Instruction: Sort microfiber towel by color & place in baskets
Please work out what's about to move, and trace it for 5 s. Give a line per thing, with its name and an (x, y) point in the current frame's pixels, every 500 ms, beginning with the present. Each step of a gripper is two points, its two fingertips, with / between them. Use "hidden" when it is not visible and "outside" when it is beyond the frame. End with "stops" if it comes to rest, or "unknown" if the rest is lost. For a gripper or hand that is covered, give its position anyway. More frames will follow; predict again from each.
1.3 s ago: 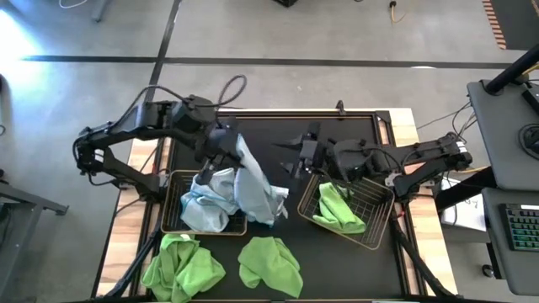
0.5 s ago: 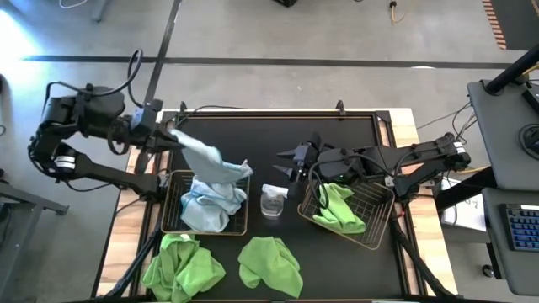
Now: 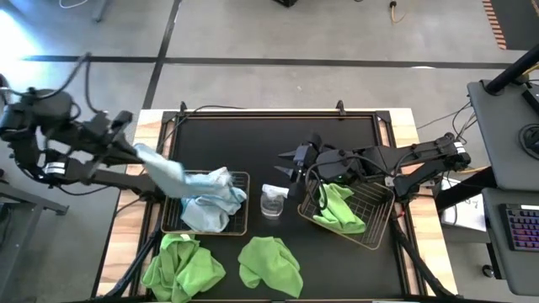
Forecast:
light blue towel: (181, 177) (188, 182) (194, 188) (200, 193) (202, 197) stops
robot's left gripper: (148, 163)/(148, 163) (156, 170)/(156, 170) (186, 181)/(186, 181) (194, 191)/(194, 192) (193, 192)/(192, 196) (198, 189)/(196, 193) stops
robot's right gripper: (277, 166)/(280, 156) (277, 166)/(280, 157) (283, 169)/(286, 160) (285, 170)/(289, 162) (291, 177)/(294, 169) (297, 206)/(300, 198) (288, 243)/(290, 235) (274, 254)/(276, 246) (275, 266)/(276, 258) (279, 274)/(280, 266) (277, 269)/(279, 261)

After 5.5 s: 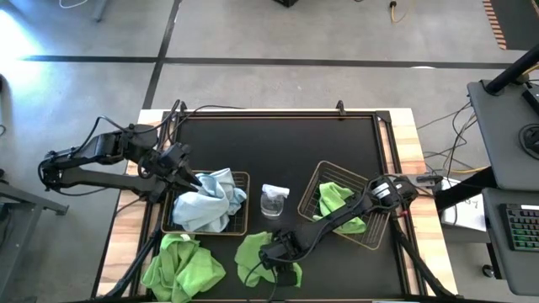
green towel: (266, 260) (267, 260) (266, 260) (266, 259) (267, 256) (268, 252) (275, 239) (287, 217) (308, 198) (322, 183) (330, 185)
robot's left gripper: (201, 187)/(199, 192) (201, 187)/(199, 192) (201, 187)/(199, 192) (201, 187)/(199, 192) (201, 187)/(198, 192) (199, 188)/(196, 192) (198, 188)/(196, 192) (198, 188)/(195, 192) (197, 188)/(194, 192) (195, 187)/(192, 192) (190, 187)/(187, 192)
robot's right gripper: (276, 265)/(275, 256) (278, 262)/(277, 254) (278, 259)/(278, 257) (273, 261)/(273, 261) (257, 261)/(257, 261) (268, 242)/(268, 242) (279, 227)/(279, 227) (302, 197)/(302, 197) (324, 171)/(324, 171) (337, 160)/(337, 160) (348, 161)/(348, 161)

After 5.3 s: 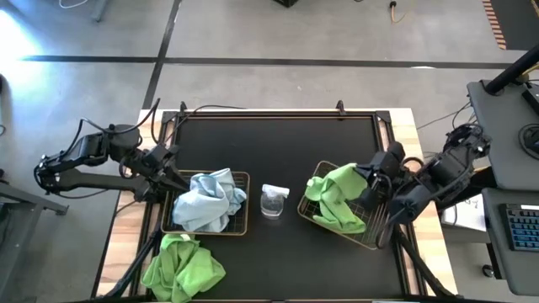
green towel: (334, 187) (335, 191) (335, 195) (335, 199) (337, 200) stops
robot's left gripper: (189, 187)/(186, 191) (190, 187)/(187, 191) (190, 186)/(187, 191) (191, 186)/(188, 190) (191, 186)/(188, 190) (191, 186)/(188, 190) (182, 198)/(178, 202) (184, 213)/(179, 216) (182, 228)/(177, 232) (168, 256)/(162, 261) (176, 264)/(172, 269)
robot's right gripper: (354, 169)/(354, 169) (359, 190)/(359, 190) (359, 196)/(359, 196) (359, 196)/(359, 196) (357, 198)/(360, 194) (339, 209)/(343, 203) (315, 238)/(315, 230) stops

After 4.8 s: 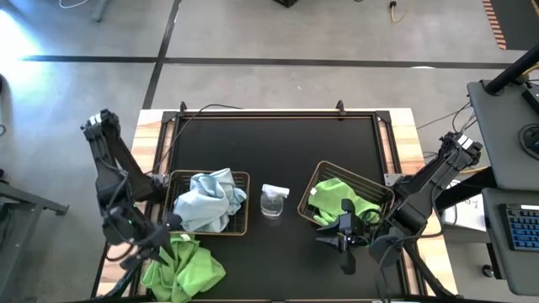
robot's left gripper: (173, 261)/(169, 266) (181, 267)/(177, 272) (180, 278)/(178, 283) (181, 271)/(179, 276) (180, 276)/(178, 282) (182, 279)/(180, 284) (186, 264)/(185, 269) (190, 270)/(189, 276) (192, 274)/(190, 286) (195, 271)/(191, 287) (195, 260)/(192, 275)

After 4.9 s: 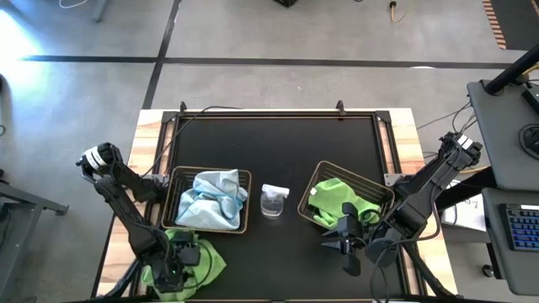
green towel: (197, 266) (197, 267) (196, 269) (196, 271) (195, 269) (195, 269) (197, 256) (199, 243) (205, 233) (215, 228) (225, 226)
robot's left gripper: (195, 261)/(192, 276) (194, 265)/(191, 278) (191, 274)/(191, 275) (186, 284)/(186, 284) (183, 275)/(183, 275) (183, 268)/(183, 268) (175, 267)/(175, 267) (174, 243)/(174, 243) (182, 221)/(182, 221) (192, 215)/(192, 215) (225, 199)/(225, 199)
robot's right gripper: (322, 244)/(322, 237) (322, 244)/(322, 237) (322, 244)/(322, 237) (322, 244)/(322, 237) (322, 244)/(322, 237) (322, 244)/(322, 237) (322, 244)/(322, 237) (322, 244)/(322, 237) (317, 235)/(318, 228) (298, 226)/(298, 218) (272, 219)/(273, 212)

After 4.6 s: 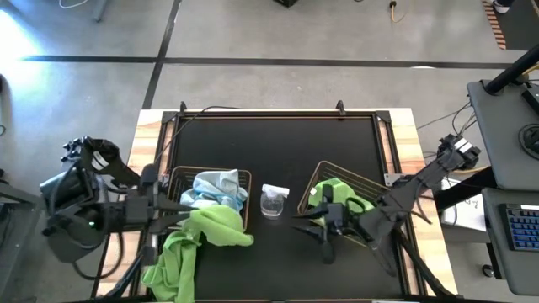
green towel: (217, 226) (227, 226) (236, 226) (245, 226) (247, 226) (249, 225) (250, 225) (251, 226) (251, 230) (248, 230) (248, 223)
robot's left gripper: (199, 212)/(199, 212) (233, 202)/(233, 202) (244, 203)/(244, 203) (247, 207)/(247, 207) (254, 203)/(254, 203) (256, 201)/(256, 201) (256, 202)/(256, 202) (256, 202)/(256, 202) (256, 197)/(255, 208) (252, 190)/(251, 212) (218, 169)/(219, 188)
robot's right gripper: (292, 224)/(293, 217) (267, 223)/(268, 215) (251, 232)/(251, 223) (249, 229)/(249, 220) (247, 230)/(247, 221) (247, 229)/(247, 222) (247, 227)/(247, 227) stops

